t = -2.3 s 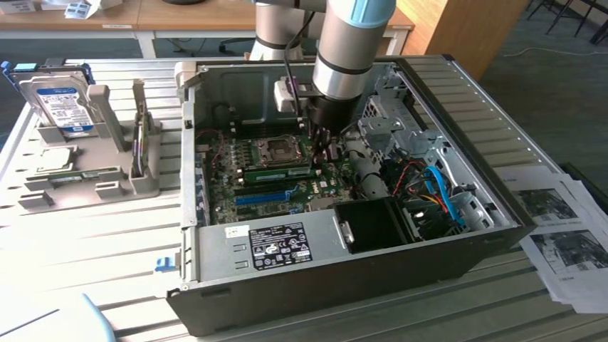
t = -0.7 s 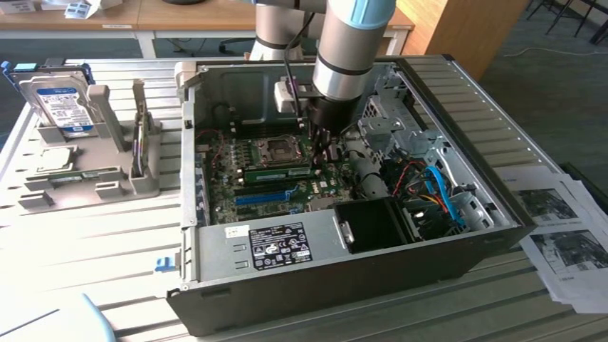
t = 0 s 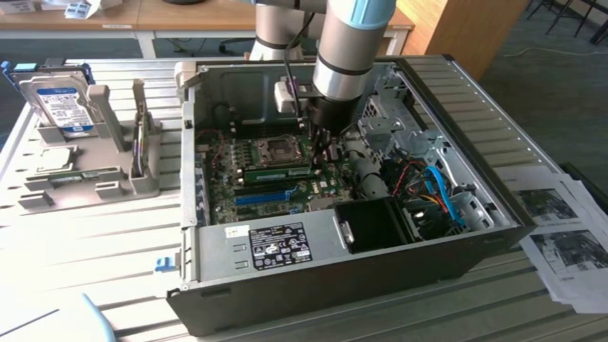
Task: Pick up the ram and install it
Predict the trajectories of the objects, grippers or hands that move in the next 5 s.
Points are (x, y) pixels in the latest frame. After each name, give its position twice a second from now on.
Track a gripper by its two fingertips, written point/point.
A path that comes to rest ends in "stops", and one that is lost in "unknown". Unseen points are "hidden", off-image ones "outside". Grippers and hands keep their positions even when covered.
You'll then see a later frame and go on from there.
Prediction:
black robot gripper: (314, 169)/(314, 165) (316, 167)/(316, 163) (316, 164)/(316, 161) (317, 163)/(317, 159) (317, 162)/(317, 159) (317, 162)/(317, 159) (313, 162)/(313, 158) (308, 161)/(308, 158) (301, 162)/(301, 158) (295, 163)/(295, 160) (290, 164)/(290, 161)

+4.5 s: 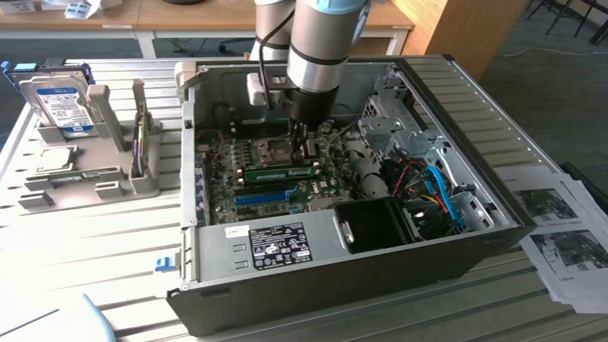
black robot gripper: (295, 163)/(295, 160) (290, 164)/(290, 161) (284, 164)/(284, 161) (277, 164)/(277, 161) (276, 165)/(276, 161) (275, 165)/(275, 161) stops

